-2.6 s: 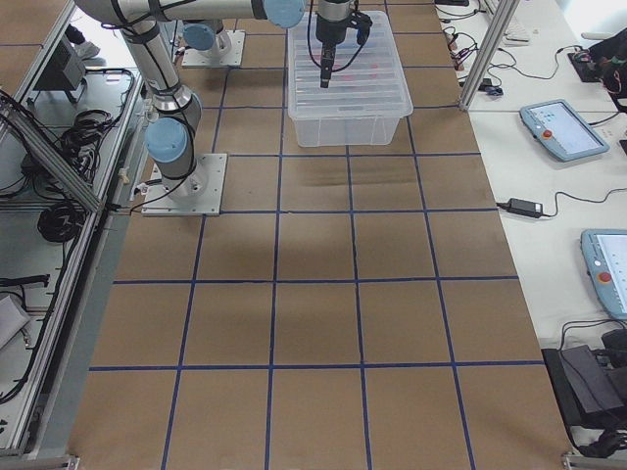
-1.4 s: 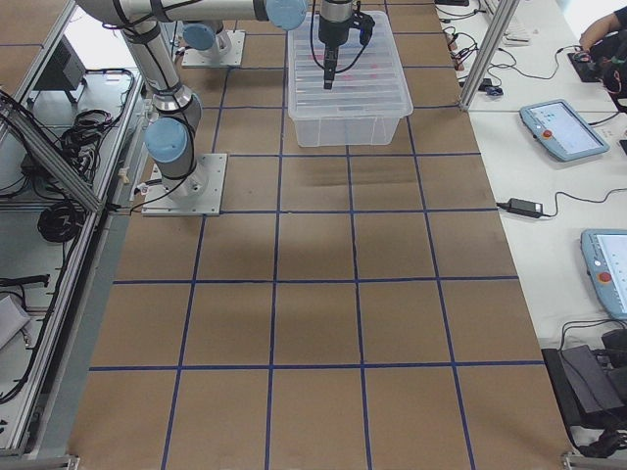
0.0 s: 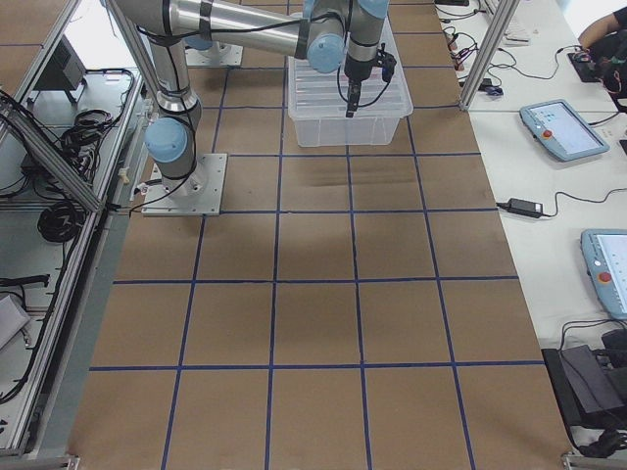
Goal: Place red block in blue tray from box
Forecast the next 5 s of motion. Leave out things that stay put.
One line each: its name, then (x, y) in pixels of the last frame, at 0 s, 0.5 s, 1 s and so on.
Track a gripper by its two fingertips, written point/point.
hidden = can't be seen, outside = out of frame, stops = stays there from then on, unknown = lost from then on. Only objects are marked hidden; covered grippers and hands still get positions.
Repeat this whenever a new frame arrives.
clear plastic box lid: (346, 63) (346, 63) (346, 63) (346, 64) (347, 67) (347, 74) (348, 83) (349, 90) (350, 95) (351, 101) (351, 104)
robot's left gripper: outside outside outside outside outside outside outside outside outside outside/(341, 8) (340, 26)/(340, 38)
robot's right gripper: (350, 96)/(348, 115) (356, 107)/(355, 126) (356, 111)/(355, 130) (357, 114)/(356, 133) (358, 118)/(357, 137) (362, 127)/(360, 147) (363, 136)/(363, 158) (364, 144)/(364, 166) (365, 155)/(367, 178) (365, 159)/(368, 182) (365, 161)/(368, 184)

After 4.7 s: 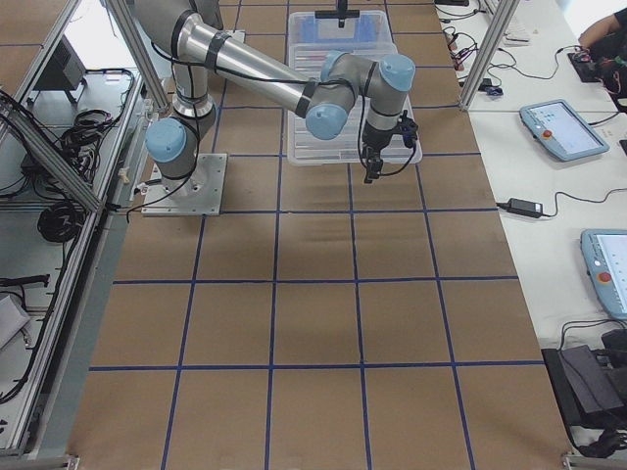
robot's left gripper: (342, 9)/(342, 22) (341, 31)/(339, 43) (341, 42)/(339, 54) (340, 48)/(338, 59) (334, 53)/(333, 64) (334, 58)/(334, 66) (339, 52)/(339, 57) (341, 33)/(341, 37) outside/(337, 0) outside (334, 11)/(334, 15)
robot's right gripper: (365, 160)/(368, 182) (365, 161)/(368, 184) (366, 162)/(370, 184) (367, 158)/(371, 180) (364, 145)/(367, 167) (356, 141)/(359, 163) (355, 142)/(358, 164) (355, 143)/(358, 165) (355, 144)/(358, 166) (356, 148)/(358, 170) (352, 169)/(355, 194)

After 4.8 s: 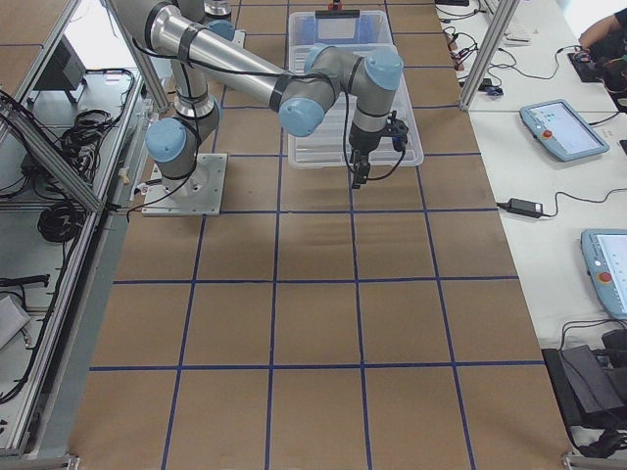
clear plastic box lid: (352, 106) (352, 106) (352, 106) (352, 105) (351, 103) (351, 101) (350, 93) (349, 83) (348, 73) (347, 67) (346, 64)
robot's left gripper: (335, 2)/(335, 6) (332, 19)/(332, 22) (332, 15)/(332, 22) outside/(337, 2) outside outside outside outside stops
robot's right gripper: (354, 163)/(356, 186) (351, 175)/(354, 200) (351, 178)/(354, 203) (350, 176)/(353, 201) (350, 172)/(354, 196) (350, 168)/(354, 192) (351, 159)/(354, 182) (350, 145)/(352, 168) (351, 133)/(351, 155) (350, 125)/(350, 146) (350, 122)/(350, 143)

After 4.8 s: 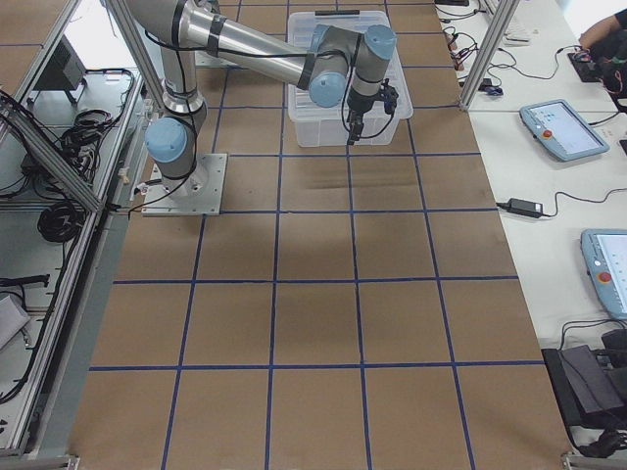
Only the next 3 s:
robot's right gripper: (350, 123)/(350, 143) (350, 120)/(350, 141) (350, 120)/(351, 140) (356, 108)/(357, 129) (350, 85)/(351, 105) (337, 74)/(336, 93) (335, 69)/(333, 88)

